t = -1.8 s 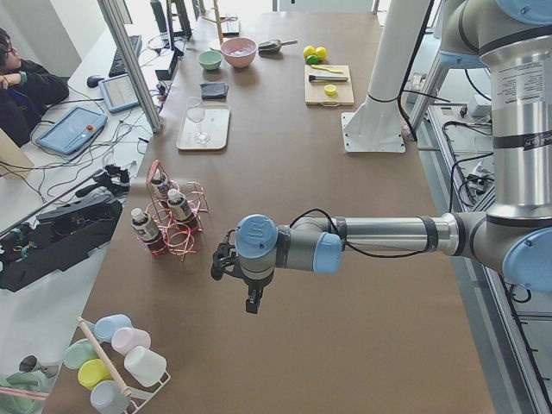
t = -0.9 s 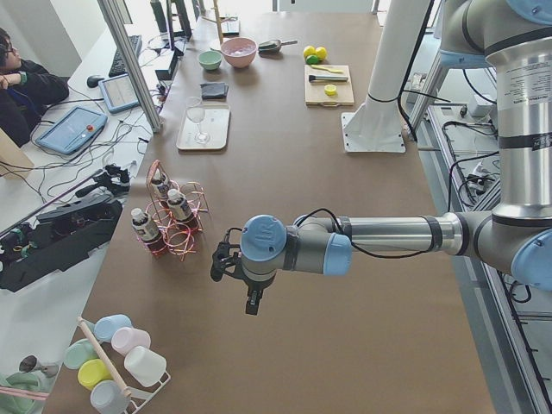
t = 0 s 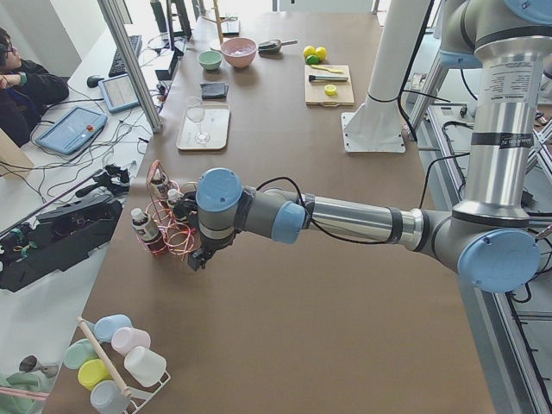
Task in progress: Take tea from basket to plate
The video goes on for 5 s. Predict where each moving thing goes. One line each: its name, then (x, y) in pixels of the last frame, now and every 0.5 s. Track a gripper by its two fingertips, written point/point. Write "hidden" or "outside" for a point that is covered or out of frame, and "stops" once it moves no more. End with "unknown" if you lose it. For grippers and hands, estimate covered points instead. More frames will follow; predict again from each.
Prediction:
copper wire basket: (175, 214) (175, 214) (175, 214) (175, 214) (175, 214) (175, 214) (175, 214) (175, 213) (176, 209) (190, 196) (210, 177)
tea bottle: (164, 191) (164, 191) (164, 191) (164, 191) (164, 191) (164, 191) (164, 191) (164, 190) (163, 186) (175, 174) (193, 157)
tea bottle: (148, 232) (148, 232) (148, 232) (148, 232) (148, 232) (148, 232) (148, 232) (149, 231) (150, 229) (166, 217) (191, 199)
tea bottle: (183, 211) (183, 211) (183, 211) (183, 211) (183, 211) (183, 211) (183, 211) (183, 210) (184, 205) (197, 191) (219, 172)
robot's left gripper: (202, 266)/(227, 245) (161, 203)/(191, 193) (139, 164)/(173, 165) (129, 157)/(161, 160) (133, 172)/(164, 174) (136, 176)/(162, 178) (142, 176)/(158, 177) (148, 178)/(157, 179) (143, 172)/(151, 172) (150, 149)/(159, 150) (181, 128)/(189, 128)
robot's right gripper: (291, 3)/outside (291, 3)/outside (290, 3)/outside (288, 3)/outside (279, 2)/outside (267, 7)/(271, 0) (262, 11)/(268, 4) (261, 10)/(267, 4) (264, 7)/(271, 0) stops

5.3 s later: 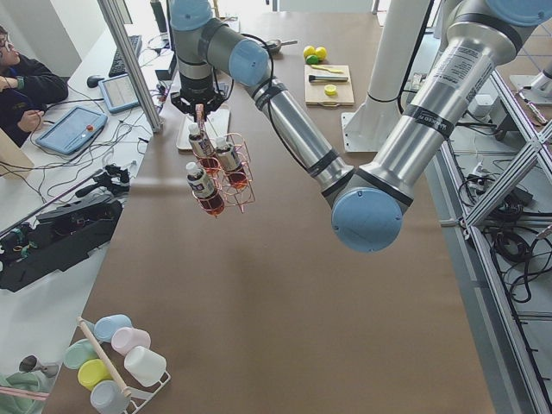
copper wire basket: (222, 166) (237, 157) (251, 147) (264, 138) (275, 131) (285, 124) (288, 119) stops
tea bottle: (204, 148) (216, 140) (228, 131) (242, 123) (256, 115) (269, 107) (274, 102) (280, 96) stops
tea bottle: (204, 189) (224, 178) (243, 166) (255, 156) (263, 146) (271, 136) (274, 131) (276, 126) stops
tea bottle: (231, 162) (245, 152) (259, 141) (271, 132) (281, 125) (292, 118) (295, 113) (298, 109) stops
robot's left gripper: (195, 122)/(203, 121) (216, 122)/(223, 120) (242, 108)/(248, 106) (257, 97)/(263, 95) (264, 88)/(270, 87) (270, 78)/(275, 78) (273, 74)/(279, 74) (280, 71)/(285, 72) (285, 73)/(291, 73) stops
robot's right gripper: (266, 4)/outside (267, 4)/outside (267, 4)/outside (267, 5)/outside (269, 6)/outside (270, 6)/outside (271, 7)/outside (268, 11)/(273, 4) (255, 20)/(262, 16) (248, 40)/(258, 35) (252, 60)/(263, 54)

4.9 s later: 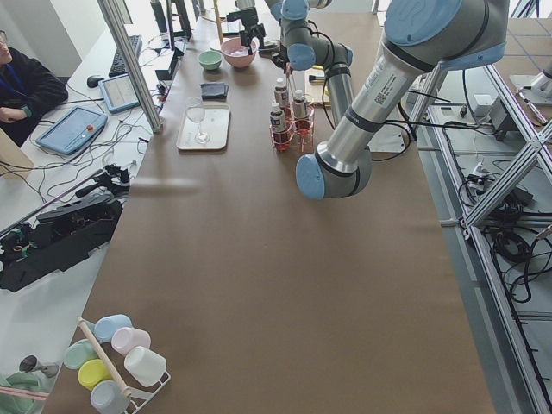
copper wire basket: (292, 117) (292, 117) (292, 118) (292, 118) (292, 118) (292, 118) (291, 118) (291, 118) (288, 115) (280, 109) (271, 102)
tea bottle: (282, 99) (282, 99) (282, 99) (283, 99) (283, 99) (278, 93) (267, 81) (252, 74) (236, 77) (224, 85) (211, 94)
tea bottle: (279, 127) (279, 127) (279, 127) (279, 127) (279, 128) (279, 128) (279, 128) (279, 128) (276, 126) (267, 122) (259, 118)
tea bottle: (300, 112) (300, 112) (300, 112) (301, 113) (301, 113) (300, 113) (299, 112) (299, 113) (296, 110) (288, 104) (279, 98)
robot's left gripper: (284, 74)/(290, 74) (284, 73)/(289, 74) (284, 74)/(289, 74) (283, 75)/(289, 75) (284, 76)/(289, 77) (284, 75)/(289, 76) (284, 75)/(289, 76) (284, 76)/(290, 76) (284, 74)/(290, 75) (284, 65)/(290, 65) (265, 57)/(271, 57)
robot's right gripper: (250, 55)/(261, 49) (260, 75)/(271, 68) (269, 84)/(278, 76) (273, 86)/(279, 80) (277, 88)/(282, 83) (276, 82)/(279, 80) (265, 65)/(269, 62) (247, 50)/(252, 49) (225, 56)/(231, 54) (209, 66)/(214, 64) (202, 75)/(207, 72)

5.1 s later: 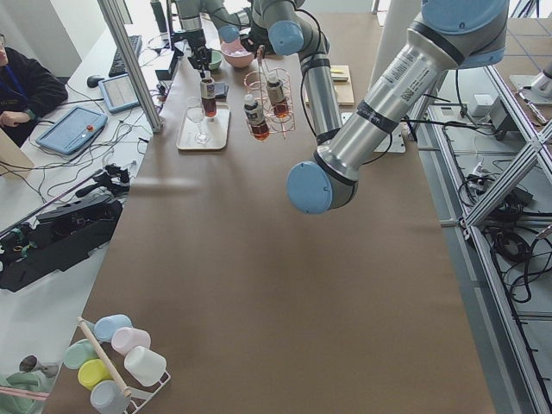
copper wire basket: (269, 100) (235, 126) (200, 151) (179, 174) (171, 194) (174, 206) (174, 213) (171, 216) stops
tea bottle: (256, 117) (219, 143) (182, 169) (157, 192) (145, 211) (148, 224) (147, 232) (144, 235) (144, 237) (149, 239) (154, 241)
tea bottle: (277, 97) (244, 122) (210, 148) (189, 171) (179, 189) (182, 200) (181, 207) (178, 211) (178, 213) (182, 215) (185, 216)
robot's left gripper: (255, 59)/(261, 59) (214, 84)/(221, 84) (178, 110)/(186, 110) (153, 129)/(161, 130) (142, 152)/(150, 153) (141, 168)/(149, 169) (142, 174)/(150, 175) (141, 179)/(149, 179) (139, 182)/(147, 183) (133, 183)/(147, 184) (123, 178)/(154, 180)
robot's right gripper: (202, 77)/(207, 75) (203, 82)/(207, 79) (201, 83)/(209, 77) (211, 77)/(220, 70) (226, 60)/(232, 53) (253, 42)/(254, 35) (274, 21)/(273, 13) (290, 6)/outside (292, 1)/outside (292, 1)/outside (287, 4)/outside

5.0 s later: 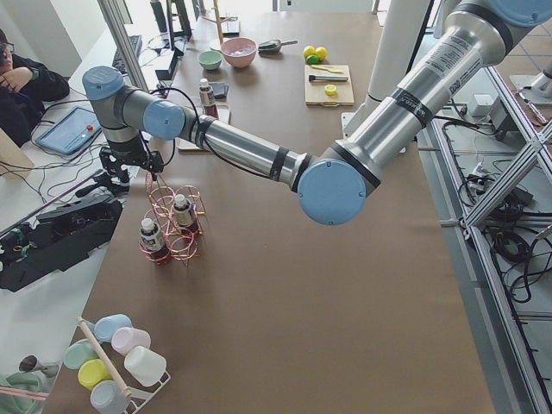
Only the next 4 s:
robot's left gripper: (123, 178)/(154, 180) (130, 172)/(162, 174) (151, 182)/(186, 180) (151, 218)/(188, 208) (174, 253)/(198, 225) (208, 277)/(214, 241) (228, 294)/(233, 261) (234, 307)/(239, 274) (241, 312)/(244, 279)

